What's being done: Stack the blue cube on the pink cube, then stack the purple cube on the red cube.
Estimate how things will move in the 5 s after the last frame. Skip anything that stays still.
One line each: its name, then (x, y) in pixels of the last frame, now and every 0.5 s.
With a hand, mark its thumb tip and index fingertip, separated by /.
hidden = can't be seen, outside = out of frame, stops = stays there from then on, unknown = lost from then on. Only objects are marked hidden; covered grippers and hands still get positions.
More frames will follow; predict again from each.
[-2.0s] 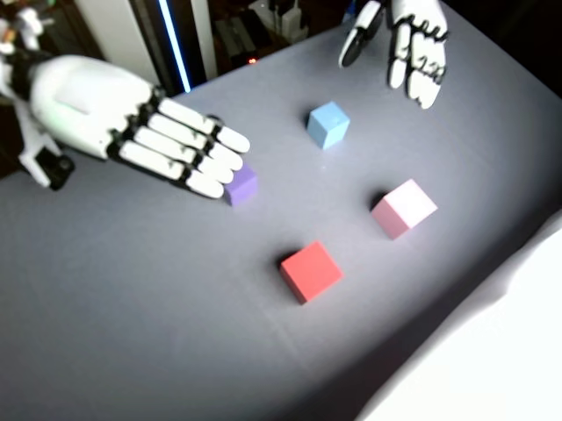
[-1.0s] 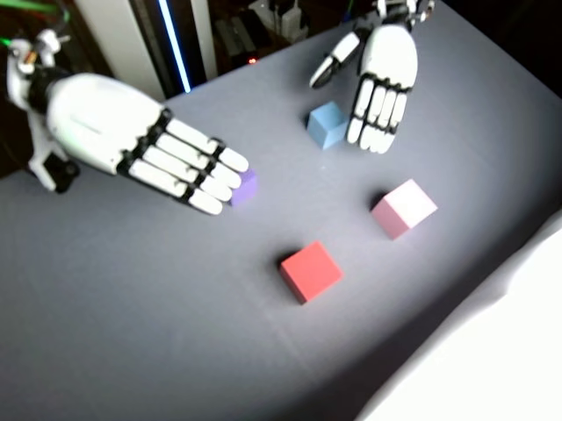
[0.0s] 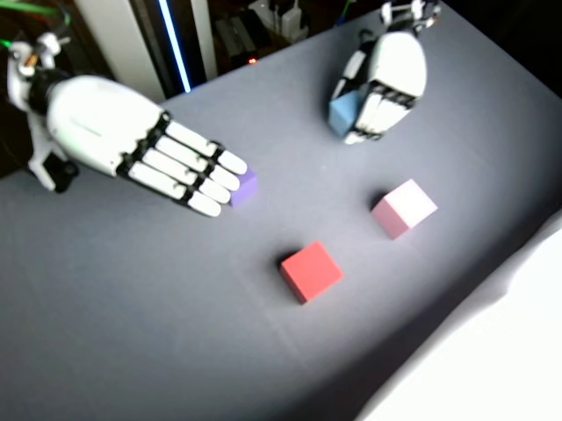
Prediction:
light blue cube: (350, 114) (397, 144) (423, 166) (416, 176) (420, 185) (424, 188) stops
purple cube: (237, 182) (237, 182) (237, 182) (237, 182) (237, 182) (237, 182) (237, 182) hidden hidden (288, 196) hidden
left robot hand: (176, 149)/(244, 169) (176, 151)/(244, 171) (176, 152)/(243, 173) (176, 152)/(243, 173) (177, 153)/(243, 174) (177, 153)/(243, 173) (189, 147)/(253, 160) (218, 160)/(274, 173) (235, 171)/(269, 189) (281, 190)/(317, 211) (313, 230)/(347, 267)
right robot hand: (334, 101)/(349, 141) (376, 135)/(402, 175) (399, 159)/(431, 198) (392, 169)/(422, 205) (388, 176)/(433, 222) (381, 165)/(449, 217) (387, 103)/(466, 124) (394, 81)/(465, 86) (387, 69)/(452, 71) (383, 70)/(443, 75) (377, 73)/(439, 85)

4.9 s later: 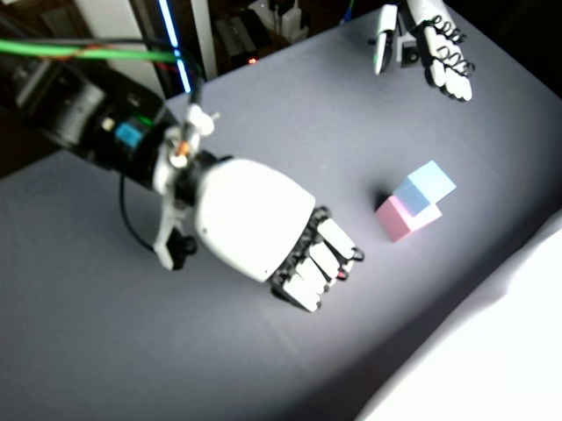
purple cube: hidden hidden (340, 238) (348, 234) (355, 230) hidden (369, 228) hidden hidden (372, 207) (357, 215)
red cube: (311, 272) hidden (311, 272) (311, 272) (311, 272) (311, 272) (311, 272) (310, 271) (305, 268) (300, 264) (299, 263)
left robot hand: (312, 230)/(346, 266) (315, 231)/(358, 269) (314, 225)/(386, 262) (322, 221)/(391, 250) (330, 216)/(397, 239) (349, 217)/(404, 242) (354, 218)/(401, 250) (360, 219)/(407, 245) (358, 208)/(403, 231) (357, 197)/(399, 217) (342, 200)/(385, 224)
right robot hand: (378, 73)/(440, 84) (375, 75)/(437, 88) (376, 75)/(437, 88) (377, 75)/(439, 87) (377, 75)/(440, 87) (380, 77)/(441, 88) (377, 81)/(437, 94) (374, 81)/(433, 94) stops

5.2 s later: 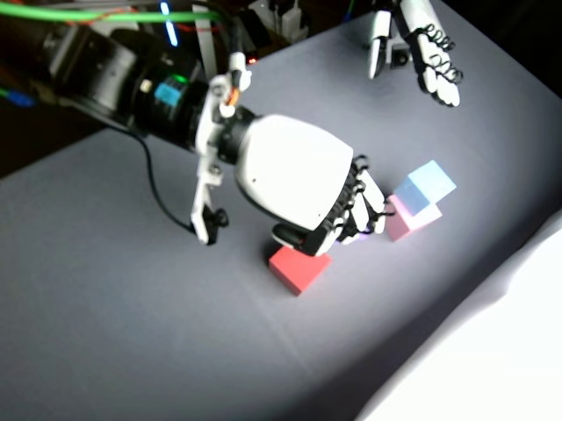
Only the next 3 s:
purple cube: (350, 218) (327, 240) (311, 250) (307, 251) (309, 256) (312, 261) (312, 261)
left robot hand: (335, 203)/(378, 229) (313, 221)/(354, 255) (296, 229)/(337, 268) (285, 232)/(332, 278) (271, 234)/(339, 288) (261, 236)/(340, 293) (229, 223)/(312, 276)

